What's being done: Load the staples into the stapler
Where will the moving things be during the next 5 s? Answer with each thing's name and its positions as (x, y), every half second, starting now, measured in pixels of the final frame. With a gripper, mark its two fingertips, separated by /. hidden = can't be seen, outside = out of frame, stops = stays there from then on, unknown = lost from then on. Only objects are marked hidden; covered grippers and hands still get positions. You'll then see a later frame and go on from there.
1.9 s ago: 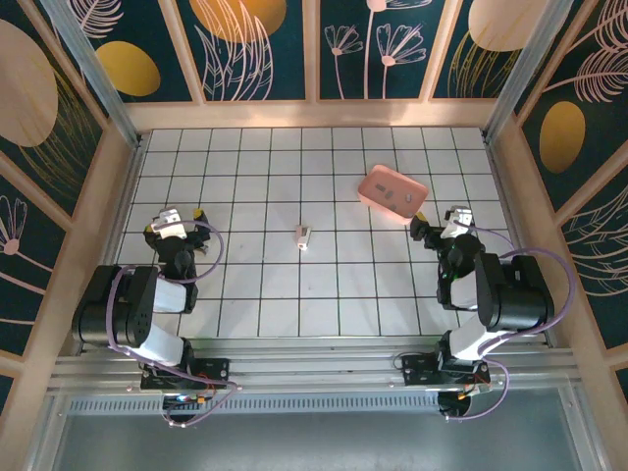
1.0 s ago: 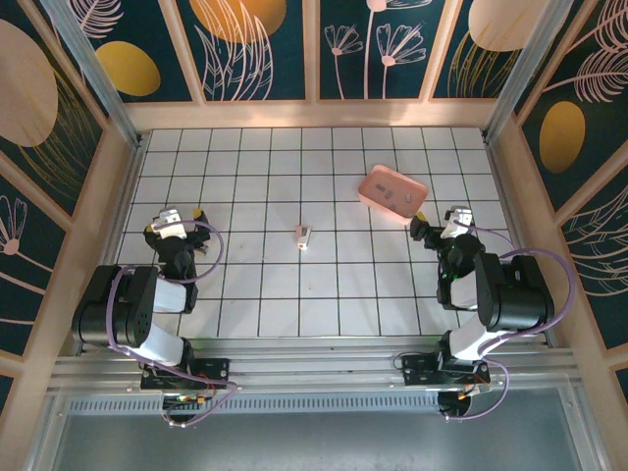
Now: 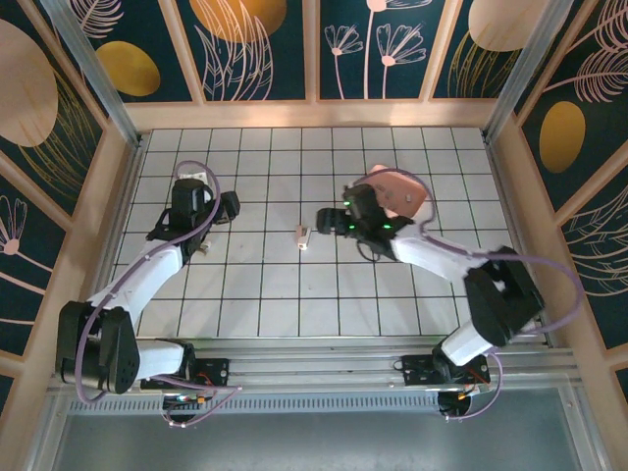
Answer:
pink and white stapler: (303, 237) (303, 237) hidden (325, 235) (334, 241) (334, 233) (335, 231) (333, 231) (329, 241) (331, 246) (332, 247)
robot's left gripper: (206, 202)/(231, 197) (211, 214)/(236, 208) (213, 214)/(237, 208) (240, 206)/(260, 204) (301, 206)/(316, 216) (328, 219)/(339, 229) (335, 223)/(338, 226) (330, 222)/(334, 226) (331, 231)/(333, 237) (334, 240)/(335, 247) (335, 242)/(335, 249)
robot's right gripper: (325, 217)/(356, 219) (293, 236)/(317, 235) (300, 236)/(310, 235) (318, 238)/(327, 236) (329, 242)/(336, 235) (329, 233)/(337, 225) (330, 230)/(339, 223) (328, 235)/(345, 221) (336, 255)/(348, 235) (335, 265)/(341, 242) (334, 257)/(335, 246)

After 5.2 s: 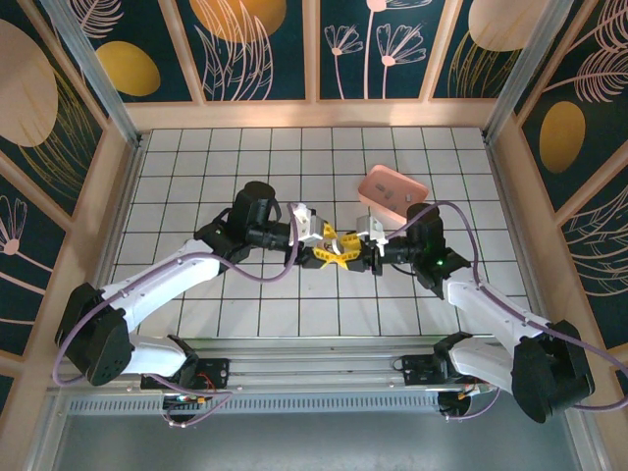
pink and white stapler: (333, 247) (333, 248) (333, 249) (322, 250) (315, 250) (316, 251) (319, 254) (323, 256) (324, 256) (334, 250) (339, 243)
robot's left gripper: (335, 237)/(335, 255) (331, 241)/(330, 260) (331, 246)/(331, 252) (317, 241)/(318, 246) (313, 245)/(314, 250) (314, 246)/(314, 250) (314, 244)/(315, 249) (317, 246)/(317, 251) (319, 249)/(319, 254) (315, 228)/(320, 263) (261, 206)/(293, 225)
robot's right gripper: (336, 255)/(336, 247) (339, 254)/(340, 247) (339, 256)/(340, 248) (340, 245)/(350, 232) (325, 244)/(337, 238) (323, 244)/(334, 240) (344, 255)/(356, 256) (340, 255)/(351, 236) (321, 266)/(325, 244) (327, 256)/(328, 250) (338, 240)/(343, 238)

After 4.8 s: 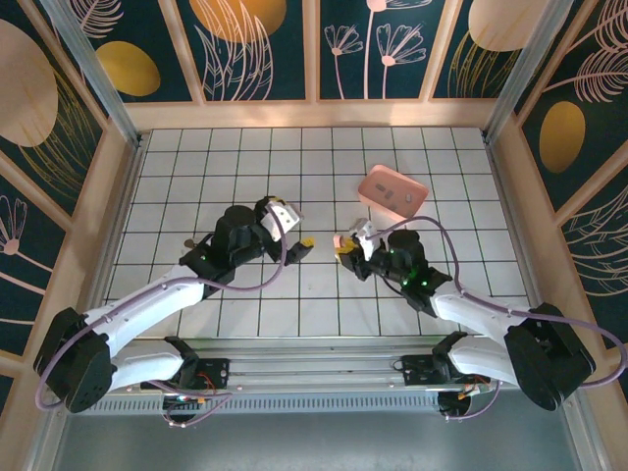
pink and white stapler: (344, 244) (330, 242) (325, 241) stops
grey and white stapler: (197, 245) (197, 245) hidden hidden hidden hidden hidden hidden hidden (237, 211) (242, 216)
robot's left gripper: (287, 206)/(311, 236) (223, 216)/(258, 214) (208, 228)/(241, 217) (199, 236)/(230, 220) (188, 248)/(216, 229) (187, 251)/(213, 230) (194, 254)/(216, 236) (195, 242)/(214, 230) (200, 242)/(209, 237) (225, 222)/(232, 221) (239, 214)/(244, 220)
robot's right gripper: (338, 248)/(341, 245) (328, 225)/(333, 225) (326, 231)/(331, 232) (320, 231)/(332, 233) (317, 222)/(333, 225) (321, 226)/(336, 229) (322, 224)/(337, 227) (326, 225)/(341, 228) (329, 224)/(344, 227) (330, 225)/(345, 222) (309, 225)/(320, 213)

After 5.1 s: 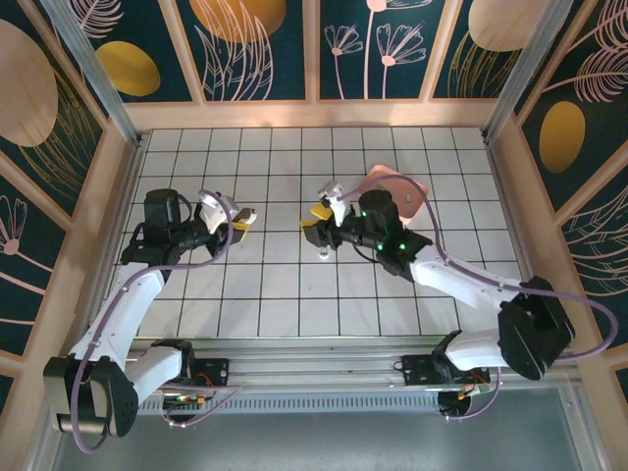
grey and white stapler: (243, 218) (252, 235) (253, 236) (254, 236) (267, 236) (282, 238) (286, 240) (281, 241) (279, 242) (279, 238) (271, 236)
robot's left gripper: (241, 216)/(246, 224) (251, 231)/(253, 241) (252, 233)/(255, 242) (253, 233)/(255, 242) (252, 225)/(258, 242) (263, 224)/(269, 248) (273, 233)/(274, 255) (275, 240)/(275, 256) (276, 244)/(275, 255) (274, 241)/(275, 248) (263, 237)/(265, 243)
robot's right gripper: (302, 224)/(312, 211) (265, 232)/(274, 223) (259, 235)/(267, 228) (255, 235)/(262, 230) (258, 232)/(261, 229) (295, 239)/(297, 231) (295, 241)/(296, 231) (288, 244)/(288, 234) (286, 246)/(286, 236) (285, 244)/(286, 229) (294, 245)/(301, 224)

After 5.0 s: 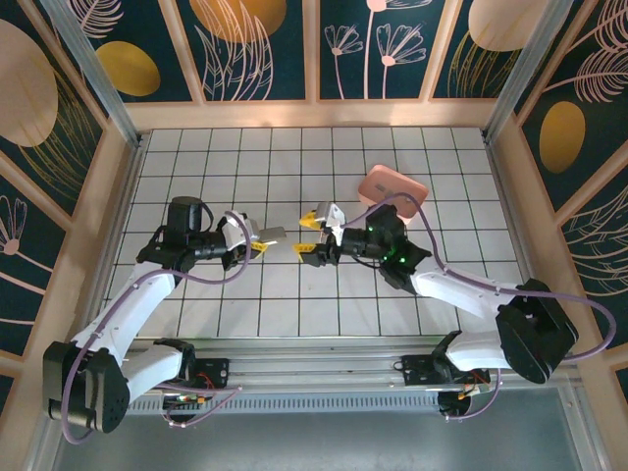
grey and white stapler: (271, 236) (271, 238) (272, 235) (277, 234) (283, 244) (288, 255) (289, 254) (296, 244) (297, 239) (290, 239) (283, 239)
robot's left gripper: (263, 237)/(265, 243) (263, 241)/(265, 247) (263, 237)/(265, 242) (264, 239)/(265, 244) (272, 254)/(272, 259) (272, 254)/(273, 260) (272, 255)/(273, 260) (259, 212)/(273, 231) (221, 206)/(247, 205) (221, 209)/(247, 206) (223, 211)/(249, 208)
robot's right gripper: (294, 245)/(300, 223) (267, 253)/(273, 229) (268, 238)/(278, 217) (311, 210)/(328, 197) (307, 237)/(314, 215) (303, 263)/(302, 241) (303, 257)/(302, 251) (313, 254)/(315, 249) (293, 242)/(298, 241) (287, 245)/(292, 245) (282, 244)/(294, 245)

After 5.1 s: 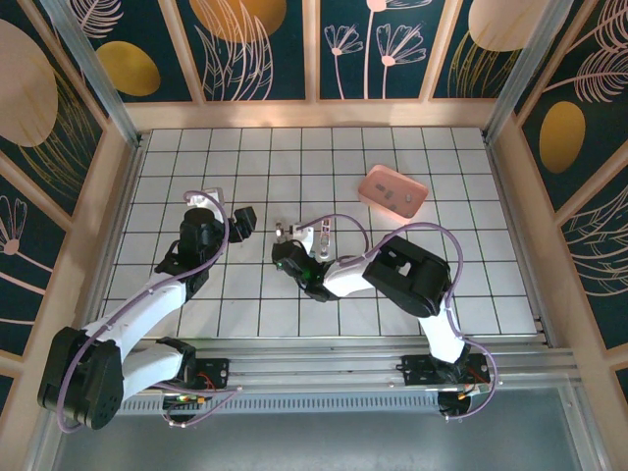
robot's left gripper: (222, 211)/(248, 208) (231, 217)/(254, 214) (249, 231)/(270, 228) (266, 237)/(283, 234) (268, 241)/(286, 237) (275, 239)/(291, 236) (280, 239)/(296, 236) (260, 219)/(281, 216) (243, 219)/(267, 218) (243, 223)/(267, 222) (243, 224)/(267, 223)
robot's right gripper: (281, 245)/(294, 245) (280, 239)/(296, 239) (326, 233)/(341, 238) (333, 233)/(344, 239) (326, 232)/(336, 239) (322, 230)/(332, 235) (320, 229)/(330, 233) (333, 213)/(347, 216) (398, 180)/(413, 184) (394, 197)/(407, 199) (396, 208)/(407, 210)

